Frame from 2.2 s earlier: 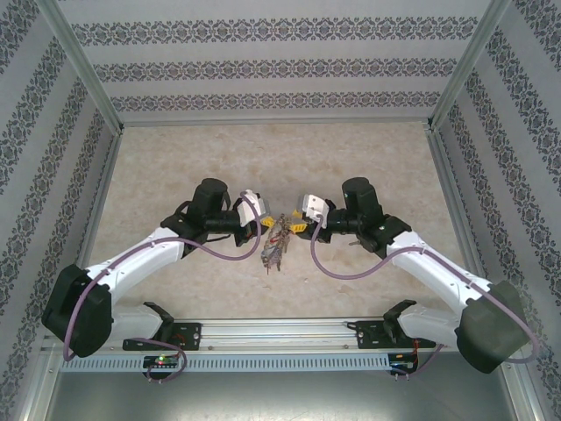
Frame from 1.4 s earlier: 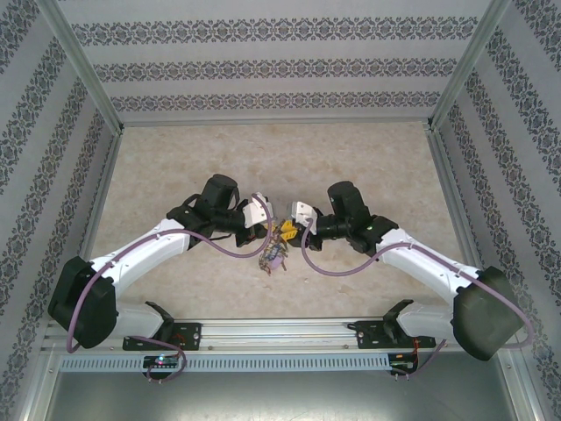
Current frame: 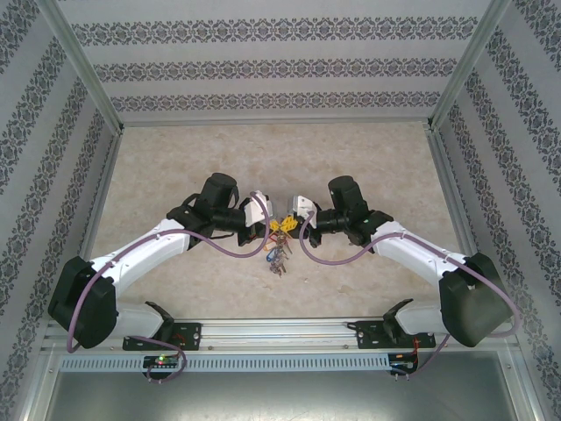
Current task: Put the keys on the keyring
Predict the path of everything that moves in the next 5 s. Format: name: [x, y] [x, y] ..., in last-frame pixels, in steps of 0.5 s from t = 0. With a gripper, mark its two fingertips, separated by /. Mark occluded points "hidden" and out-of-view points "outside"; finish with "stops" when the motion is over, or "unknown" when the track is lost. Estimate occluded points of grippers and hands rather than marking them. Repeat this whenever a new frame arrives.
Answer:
robot's right gripper: [282, 228]/[282, 228] [284, 227]/[284, 227] [286, 227]/[286, 227] [286, 226]/[286, 225] [286, 226]/[286, 225] [300, 215]/[307, 202] [361, 220]/[368, 222] [363, 228]/[372, 232] [361, 235]/[367, 238] stops

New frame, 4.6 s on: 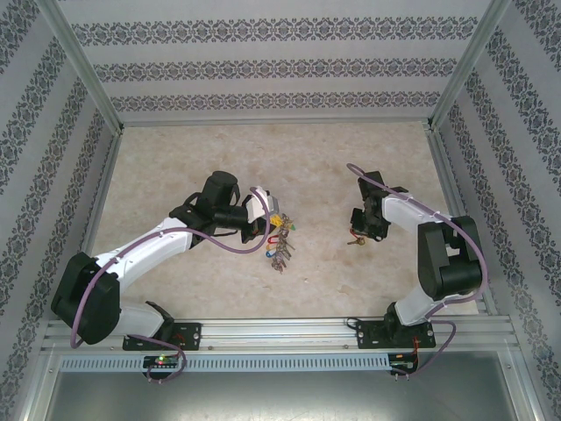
key with red tag: [357, 238] [357, 238] [357, 238] [357, 238] [357, 238] [356, 238] [356, 238] [356, 238] [356, 238] [345, 215] [319, 219]
robot's right gripper: [359, 232]/[364, 234] [362, 234]/[366, 235] [362, 234]/[366, 235] [362, 234]/[366, 235] [361, 235]/[365, 236] [361, 234]/[365, 235] [361, 235]/[365, 236] [360, 235]/[365, 236] [361, 234]/[363, 235] [346, 216]/[347, 216] [322, 217]/[322, 217]

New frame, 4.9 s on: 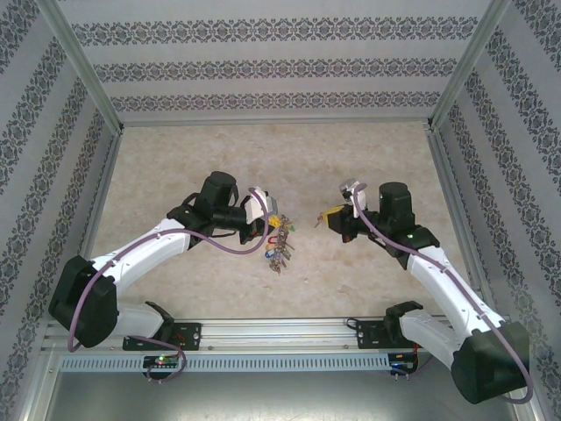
key with red tag: [321, 218] [307, 224] [295, 227] [290, 225] [287, 224] [285, 222] [287, 218] stops
robot's right gripper: [323, 215]/[323, 215] [308, 225]/[308, 224] [296, 224]/[296, 223] [290, 221]/[290, 221] [285, 220]/[285, 220] [284, 217]/[284, 217] [288, 211]/[288, 211] stops

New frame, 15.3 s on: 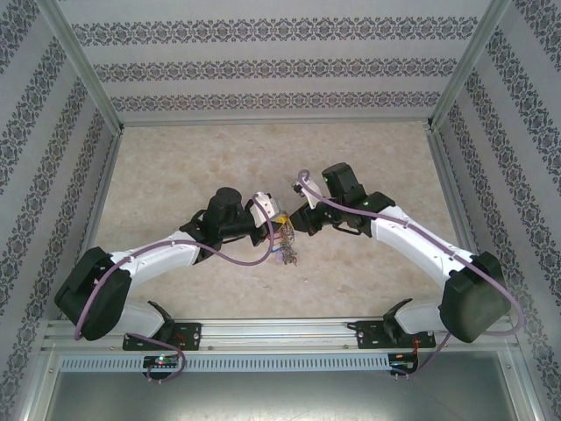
robot's left gripper: [286, 219]/[286, 219] [286, 219]/[286, 219] [286, 220]/[286, 220] [285, 221]/[285, 221] [285, 217]/[285, 217] [285, 216]/[285, 216] [285, 217]/[285, 217] [286, 215]/[286, 215] [286, 218]/[287, 220] [281, 221]/[284, 231] [278, 227]/[282, 237]

